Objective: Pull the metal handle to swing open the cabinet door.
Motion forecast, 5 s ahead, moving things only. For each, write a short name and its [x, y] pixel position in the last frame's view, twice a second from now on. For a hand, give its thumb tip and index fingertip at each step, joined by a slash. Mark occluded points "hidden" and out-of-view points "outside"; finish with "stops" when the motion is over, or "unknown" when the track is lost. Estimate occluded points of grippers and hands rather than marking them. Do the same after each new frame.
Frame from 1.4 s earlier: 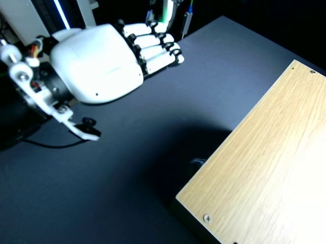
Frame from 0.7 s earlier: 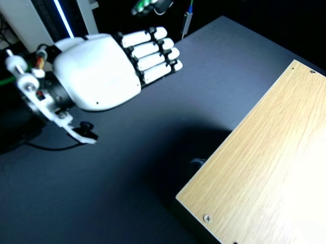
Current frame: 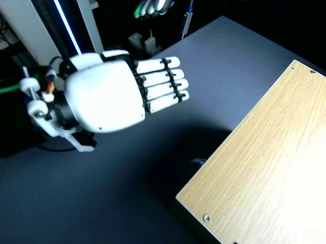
left white robot hand: [128, 53]/[179, 62] [134, 66]/[183, 80] [139, 78]/[188, 99] [145, 89]/[192, 116] [144, 113]/[191, 148] [138, 126]/[181, 162] [138, 132]/[176, 169] [141, 136]/[175, 172] [146, 131]/[178, 167] [160, 136]/[188, 173] [165, 138]/[192, 175]

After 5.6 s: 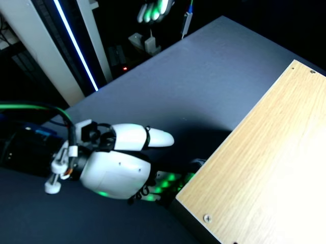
reddish-brown cabinet door: [218, 149] [213, 144] [209, 139] [204, 133] [202, 128] stops
left white robot hand: [174, 141]/[196, 176] [168, 134]/[187, 170] [162, 127]/[178, 163] [155, 119]/[169, 153] [148, 113]/[163, 146] [138, 109]/[159, 142] [124, 107]/[151, 138] [108, 103]/[143, 131] [93, 113]/[131, 139] [84, 122]/[122, 147] [89, 132]/[126, 157]

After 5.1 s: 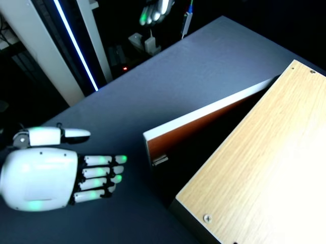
reddish-brown cabinet door: [201, 127] [201, 127] [201, 127] [201, 127] [200, 125] [198, 118] [197, 108] [198, 98] [200, 90] [204, 82] [209, 77]
left white robot hand: [90, 134]/[127, 159] [98, 153]/[131, 181] [118, 154]/[149, 186] [132, 150]/[162, 184] [138, 144]/[167, 175] [135, 136]/[167, 160] [134, 121]/[167, 140] [140, 104]/[172, 121] [142, 88]/[175, 103] [142, 71]/[176, 86] [146, 60]/[181, 75]

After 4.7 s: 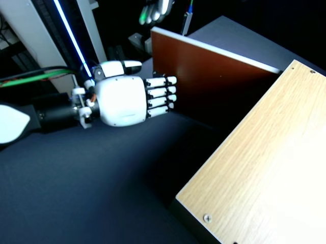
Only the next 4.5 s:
reddish-brown cabinet door: [206, 79] [210, 75] [212, 74] [214, 72] [216, 71] [218, 70] stops
left white robot hand: [142, 64]/[176, 80] [149, 57]/[184, 72] [144, 58]/[181, 71] [137, 48]/[181, 64] [143, 53]/[183, 67] [150, 58]/[186, 69] [156, 65]/[188, 75] [159, 83]/[190, 94] [160, 95]/[192, 108] [158, 88]/[195, 100]

